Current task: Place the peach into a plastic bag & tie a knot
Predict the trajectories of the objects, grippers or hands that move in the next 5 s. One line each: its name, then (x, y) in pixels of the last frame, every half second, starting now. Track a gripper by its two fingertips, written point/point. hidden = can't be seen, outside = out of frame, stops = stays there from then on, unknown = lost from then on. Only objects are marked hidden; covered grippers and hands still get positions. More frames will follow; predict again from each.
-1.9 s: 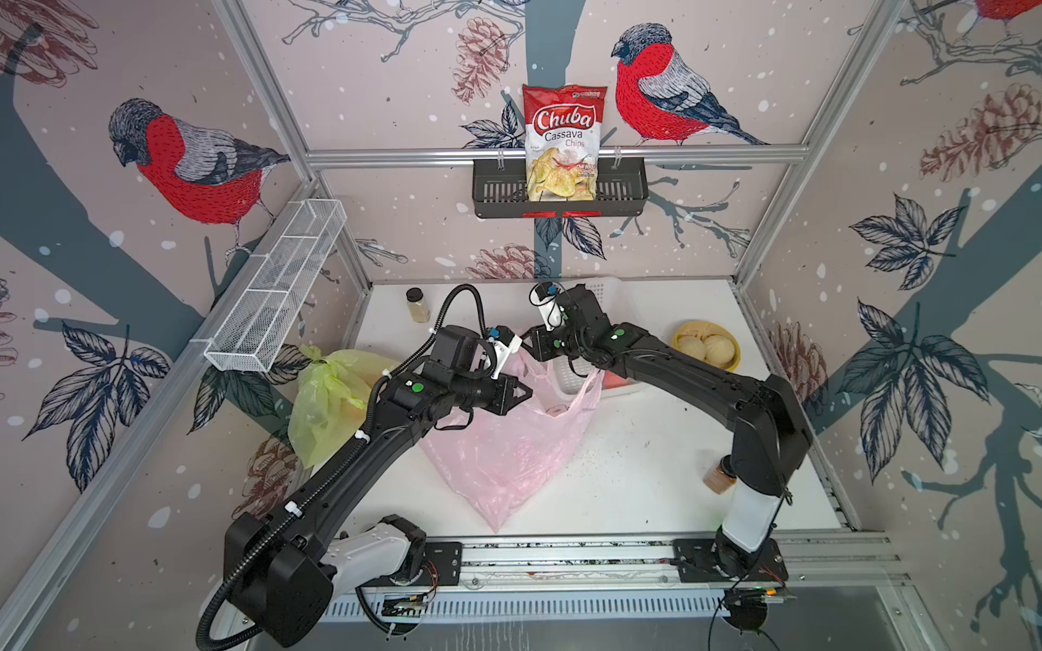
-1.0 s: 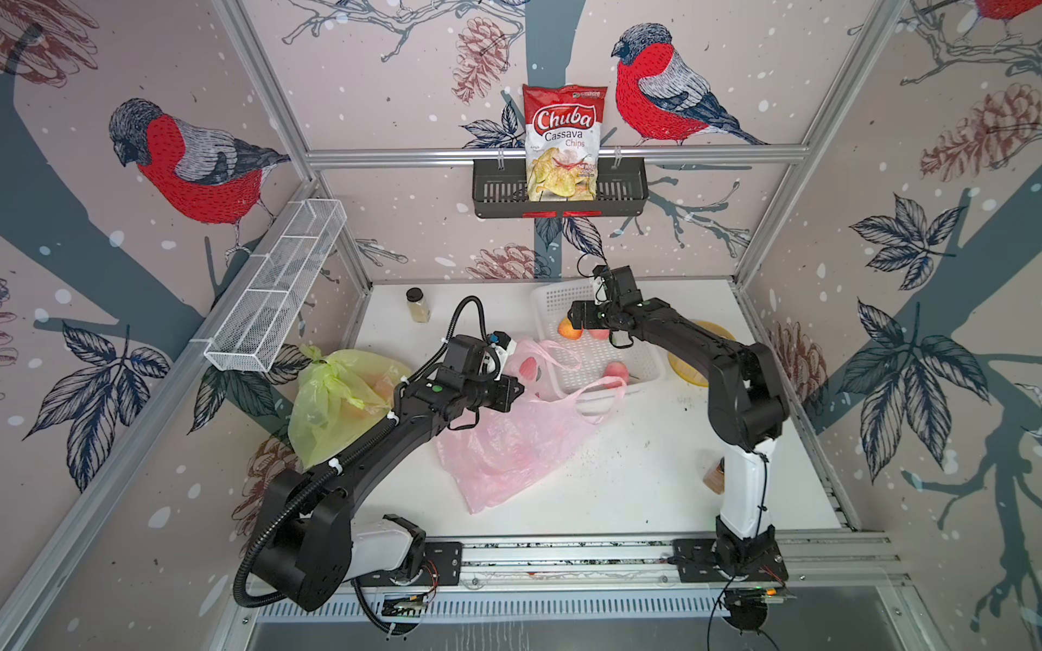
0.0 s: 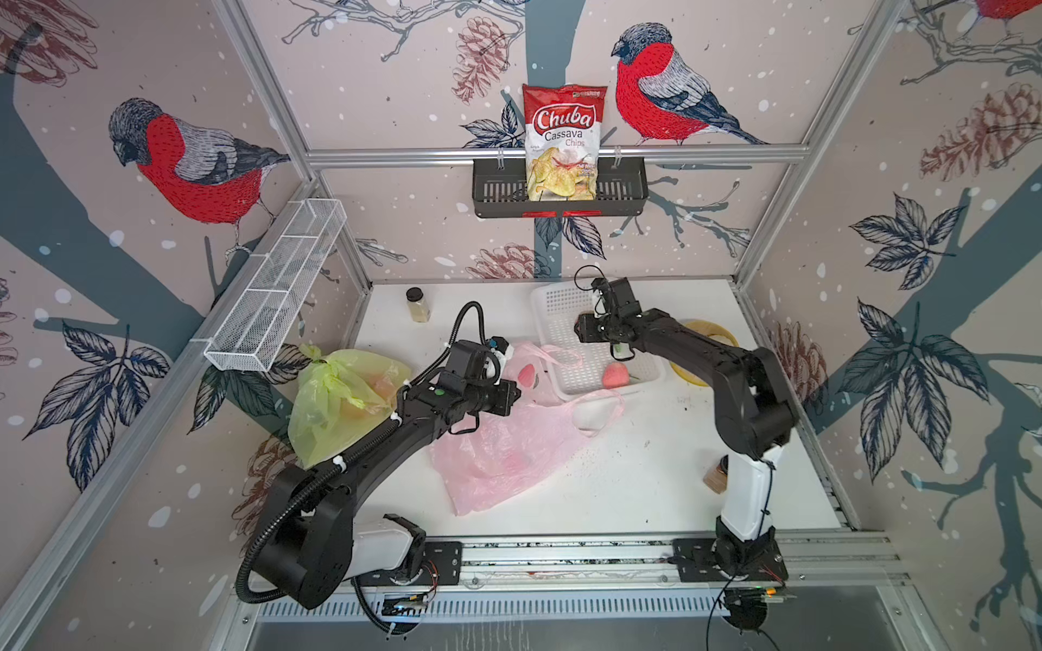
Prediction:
yellow-orange peach: hidden (536, 358) hidden (498, 457) stops
robot's right gripper: (575, 329)/(594, 328) (544, 363)/(560, 355) (520, 374)/(535, 367) (538, 371)/(551, 369) (586, 334)/(619, 333) (590, 328)/(623, 327) (597, 330)/(617, 329) (536, 373)/(555, 367) (533, 370)/(555, 365) (602, 363)/(637, 358) (612, 376)/(636, 372)

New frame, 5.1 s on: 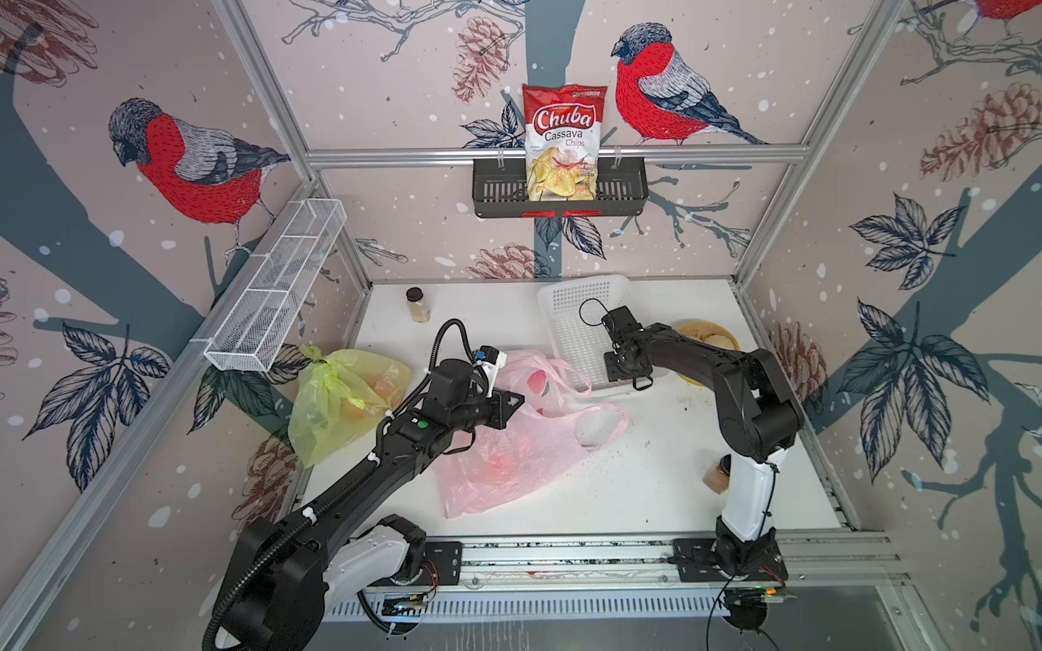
pink-red peach: hidden (563, 366) (545, 392) hidden hidden hidden hidden hidden hidden hidden hidden
robot's left gripper: (523, 400)/(524, 400) (524, 396)/(524, 396) (522, 396)/(523, 396) (519, 401)/(520, 401) (519, 410)/(520, 410) (520, 410)/(521, 410) (502, 392)/(526, 394) (473, 349)/(505, 372) (500, 327)/(529, 362) (535, 354)/(538, 360) (515, 337)/(516, 338)
robot's right gripper: (612, 373)/(632, 370) (575, 365)/(595, 359) (517, 400)/(538, 391) (539, 379)/(558, 373) (575, 384)/(600, 380) (576, 381)/(591, 379) (561, 361)/(562, 361) (518, 349)/(518, 348) (507, 349)/(508, 348) (518, 340)/(519, 339) (570, 338)/(587, 326)

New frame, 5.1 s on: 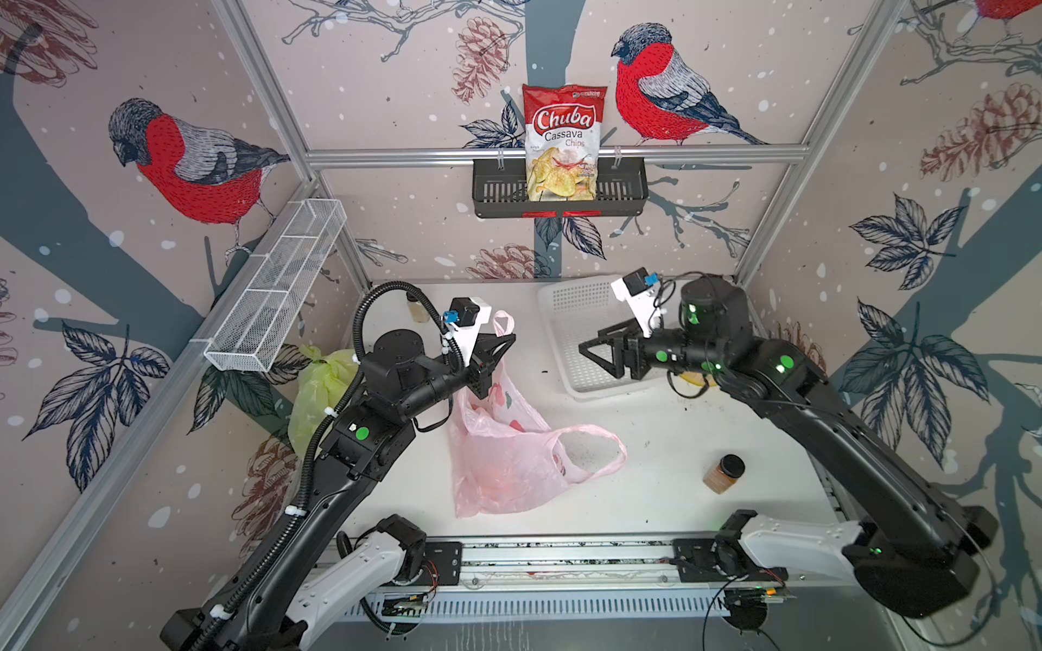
pink plastic bag: (515, 444) (511, 436) (513, 435) (532, 428) (554, 420) (575, 415) (569, 415) (573, 412) (577, 413) (576, 414) (569, 422)
robot's left gripper: (514, 336)/(514, 337) (509, 334)/(509, 334) (508, 333)/(508, 333) (510, 333)/(510, 333) (534, 369)/(534, 370) (553, 356)/(554, 356) (561, 356)/(562, 358) (559, 357)/(560, 358) (561, 359)/(561, 360) (558, 351)/(570, 375) (573, 368)/(575, 380)
robot's right gripper: (581, 348)/(598, 335) (604, 398)/(623, 388) (612, 399)/(612, 399) (615, 333)/(615, 333) (562, 357)/(562, 356) (551, 343)/(552, 343) (554, 344)/(555, 343) (583, 323)/(597, 308) (547, 333)/(561, 321) (544, 332)/(544, 332) (554, 323)/(554, 323)

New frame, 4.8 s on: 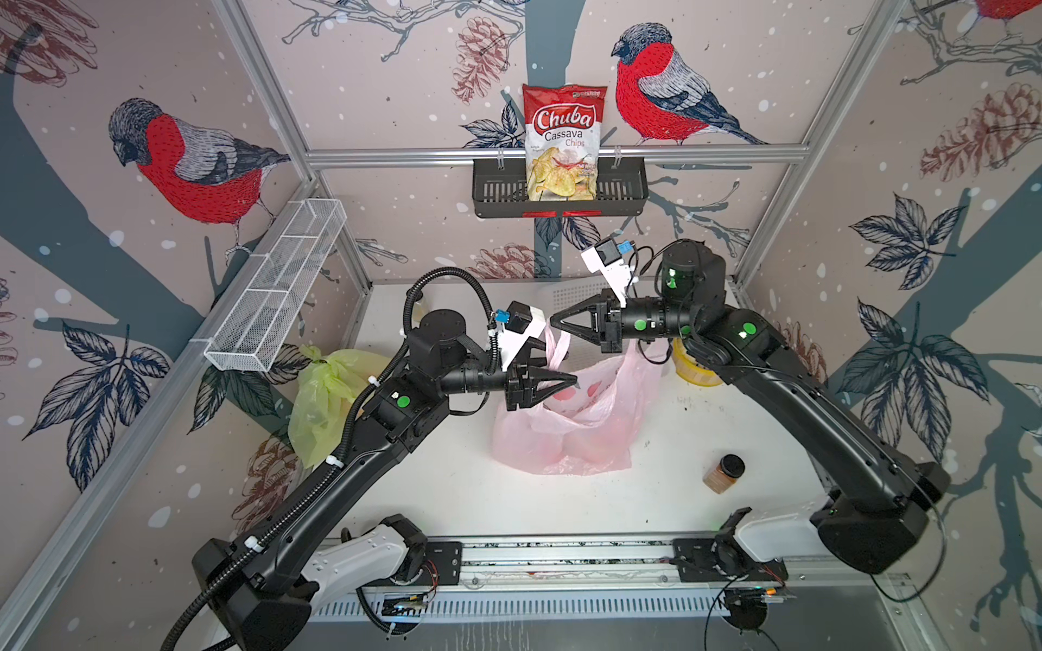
robot's left gripper: (569, 357)/(575, 379) (569, 377)/(569, 379) (569, 371)/(570, 372) (570, 369)/(571, 370) (571, 370)/(572, 371) (562, 351)/(562, 351) (578, 349)/(578, 350) (582, 357)/(587, 364) (583, 361)/(592, 379) (577, 356)/(585, 375) (580, 349)/(588, 367)
robot's right gripper: (551, 320)/(552, 320) (556, 323)/(557, 321) (593, 306)/(631, 291) (603, 300)/(643, 289) (617, 293)/(625, 291) (602, 315)/(602, 315) (565, 339)/(566, 338) (560, 339)/(560, 339) (564, 342)/(564, 342) (562, 342)/(562, 342) (553, 345)/(553, 344)

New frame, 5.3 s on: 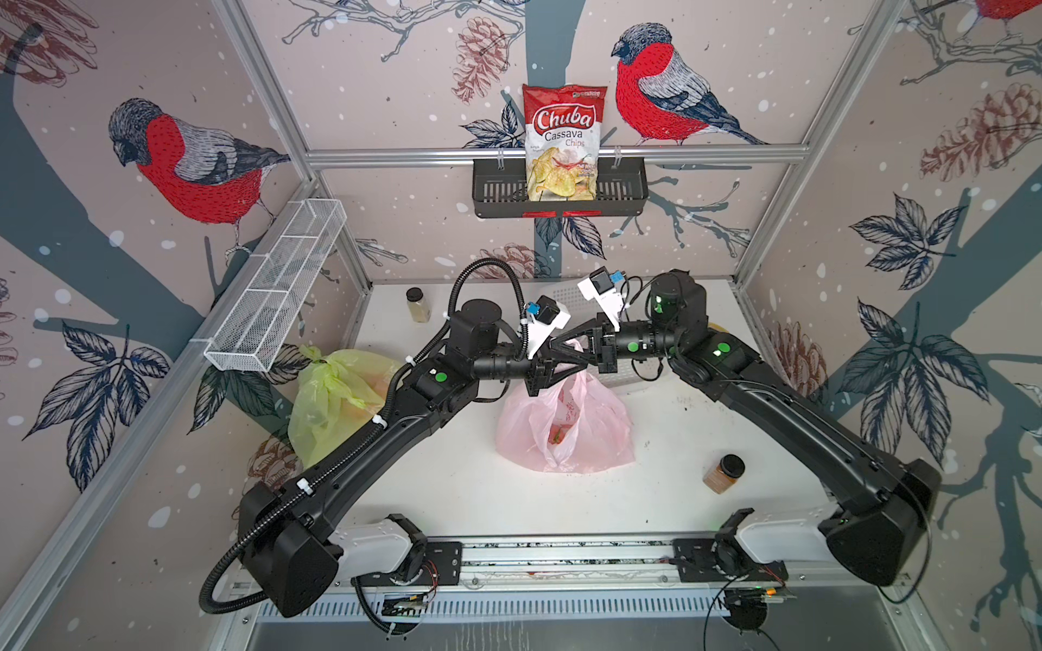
robot's left gripper: (583, 357)/(587, 364) (585, 361)/(585, 361) (586, 359)/(586, 359) (585, 359)/(586, 359) (582, 363)/(583, 364) (577, 367)/(577, 368) (574, 368)/(574, 369) (568, 372)/(568, 373) stops
robot's right gripper: (551, 344)/(551, 344) (574, 331)/(584, 318) (575, 332)/(591, 326) (578, 328)/(578, 327) (582, 321)/(582, 321) (593, 340)/(593, 340) (564, 393)/(564, 393) (557, 385)/(557, 385) (560, 387)/(560, 387) (554, 397)/(554, 397) (553, 395)/(553, 395)

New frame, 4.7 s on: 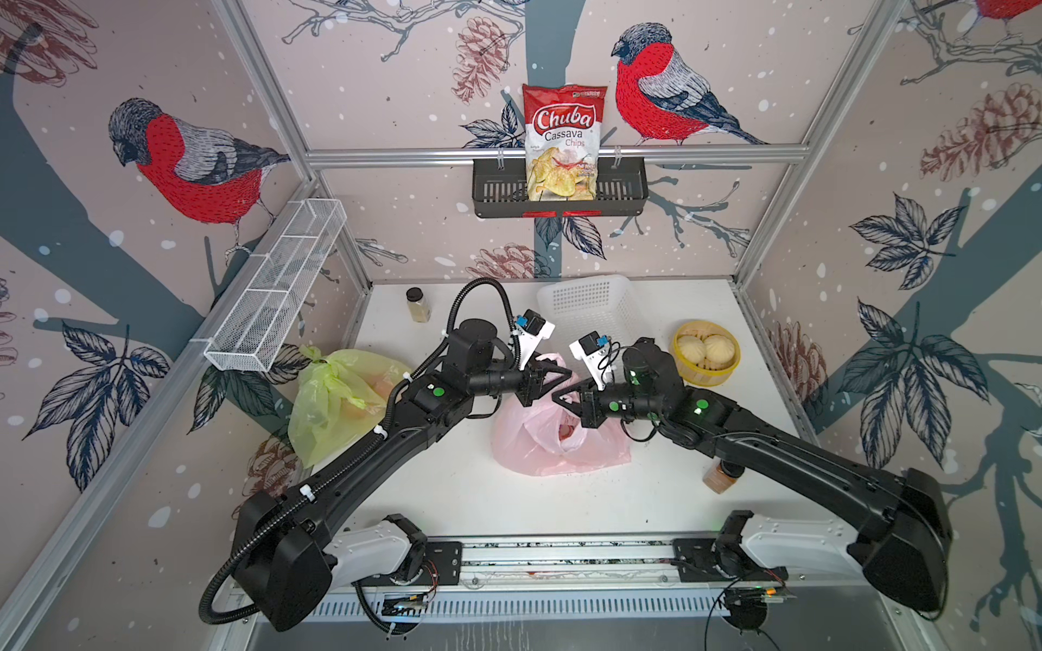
robot's left gripper: (565, 368)/(570, 374) (571, 377)/(572, 377) (573, 377)/(574, 378) (573, 379)/(574, 380) (572, 379)/(572, 380) (570, 379)/(570, 380) (570, 379)/(570, 380) (570, 379)/(570, 380) (558, 383)/(565, 397) (569, 398)/(570, 400) (566, 394)/(573, 407)
robot's right gripper: (553, 397)/(554, 397) (552, 395)/(553, 395) (583, 374)/(599, 355) (570, 402)/(575, 377) (555, 417)/(560, 401) (564, 407)/(575, 382) (566, 401)/(572, 384) (560, 402)/(562, 395) (565, 391)/(566, 391) stops

